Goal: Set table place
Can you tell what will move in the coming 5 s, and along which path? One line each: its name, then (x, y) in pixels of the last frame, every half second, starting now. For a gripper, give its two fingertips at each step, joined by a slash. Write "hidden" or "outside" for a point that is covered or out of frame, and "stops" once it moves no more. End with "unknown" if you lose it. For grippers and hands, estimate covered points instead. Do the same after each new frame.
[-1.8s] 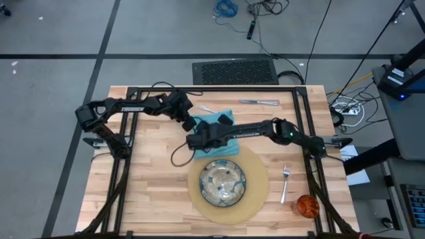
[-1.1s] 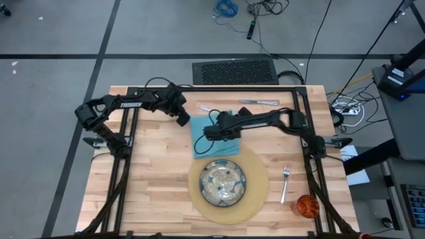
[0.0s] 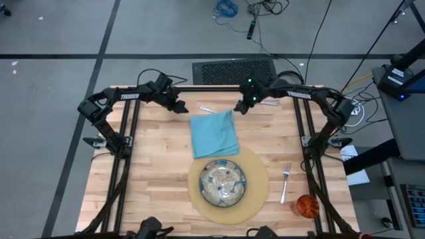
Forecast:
robot's left gripper: (184, 111)/(188, 112) (190, 115)/(193, 116) (194, 119)/(198, 120) (194, 121)/(198, 122) (194, 122)/(195, 122) (195, 119)/(195, 119) (201, 113)/(201, 113) (201, 114)/(201, 114) (204, 118)/(204, 118) (203, 116)/(203, 116) (203, 111)/(203, 111)
robot's right gripper: (234, 110)/(237, 108) (229, 109)/(234, 106) (228, 116)/(232, 113) (225, 117)/(227, 114) (225, 115)/(226, 115) (225, 110)/(225, 110) (228, 111)/(228, 111) (220, 109)/(220, 109) (219, 110)/(219, 110) (224, 106)/(224, 106) (226, 104)/(226, 104)

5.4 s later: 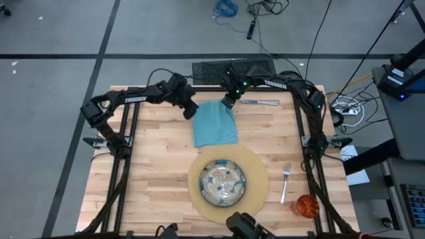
teal cloth napkin: (214, 124) (213, 121) (212, 119) (211, 123) (210, 122) (210, 125) (210, 129) (211, 128) (213, 120) (212, 115) (212, 115)
robot's left gripper: (199, 107)/(199, 107) (198, 95)/(198, 95) (192, 112)/(192, 112) (193, 111)/(193, 111) (190, 114)/(190, 114) (191, 125)/(191, 125) (190, 126)/(190, 126) (190, 117)/(190, 117) (195, 99)/(195, 99) (191, 98)/(192, 100) (189, 95)/(193, 102)
robot's right gripper: (225, 103)/(225, 103) (226, 92)/(226, 92) (233, 112)/(233, 112) (230, 112)/(230, 112) (230, 118)/(230, 118) (230, 127)/(230, 127) (232, 128)/(232, 128) (235, 120)/(235, 120) (238, 103)/(238, 103) (239, 102)/(242, 99) (232, 113)/(237, 106)

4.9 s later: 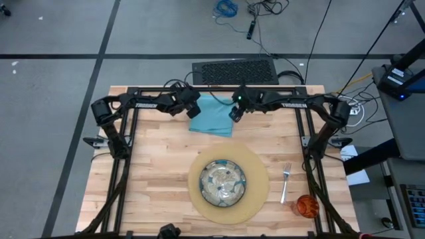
robot's left gripper: (188, 93)/(193, 99) (198, 106)/(202, 114) (199, 110)/(202, 117) (199, 114)/(202, 121) stops
robot's right gripper: (234, 109)/(240, 103) (226, 123)/(230, 117) (228, 128)/(233, 122) (232, 125)/(237, 121) (228, 125)/(234, 122) (228, 125)/(232, 123) (228, 129)/(229, 129) (226, 135)/(226, 135) (226, 134)/(226, 134) (227, 139)/(227, 139) (231, 142)/(235, 138)

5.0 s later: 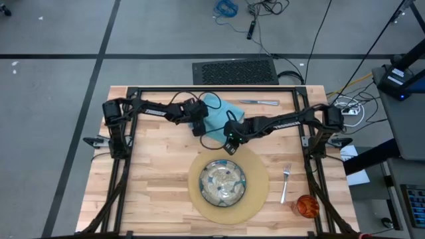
robot's left gripper: (201, 115)/(203, 122) (204, 113)/(207, 120) (209, 112)/(212, 119) (210, 115)/(212, 122) (211, 115)/(213, 122) (214, 117)/(215, 125) (211, 119)/(212, 126) (212, 122)/(214, 129) (216, 124)/(218, 131) stops
robot's right gripper: (231, 142)/(235, 138) (235, 133)/(242, 128) (234, 129)/(241, 126) (233, 129)/(240, 127) (229, 128)/(236, 128) (223, 126)/(230, 127) (218, 124)/(222, 124) (220, 122)/(220, 122) (222, 113)/(222, 113) (222, 123)/(222, 123) (221, 127)/(221, 127)

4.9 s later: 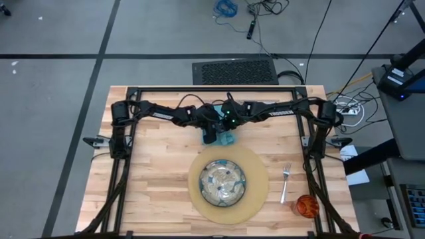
teal cloth napkin: (218, 124) (218, 124) (218, 124) (218, 125) (217, 126) (215, 127) (210, 129) (206, 130) stops
robot's left gripper: (218, 124)/(219, 131) (211, 116)/(213, 124) (191, 95)/(193, 105) (175, 100)/(178, 110) (171, 104)/(173, 113) (169, 106)/(171, 115) (168, 107)/(170, 116) (167, 108)/(170, 117) (169, 113)/(171, 121) stops
robot's right gripper: (221, 127)/(221, 127) (221, 126)/(221, 126) (222, 123)/(222, 123) (221, 126)/(221, 126) (219, 122)/(219, 122) (215, 125)/(215, 125) (201, 127)/(202, 126) (201, 133)/(205, 124) (210, 118)/(214, 111) (212, 123)/(217, 118) (213, 123)/(214, 122)

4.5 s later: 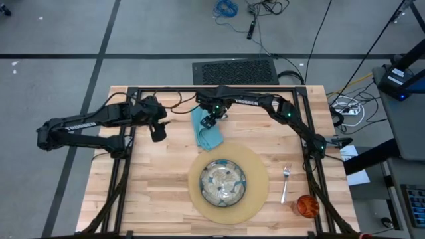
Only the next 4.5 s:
robot's left gripper: (167, 114)/(170, 122) (167, 113)/(170, 122) (168, 113)/(171, 122) (168, 113)/(170, 122) (168, 116)/(171, 124) (169, 118)/(171, 127) (167, 123)/(169, 131) (170, 122)/(172, 130) (172, 124)/(174, 132) (178, 123)/(181, 131)
robot's right gripper: (212, 123)/(217, 118) (213, 123)/(214, 122) (211, 119)/(211, 119) (203, 117)/(203, 117) (195, 115)/(195, 115) (188, 118)/(192, 112) (194, 121)/(198, 116) (188, 123)/(191, 118) (189, 117)/(192, 112) (209, 131)/(211, 125)

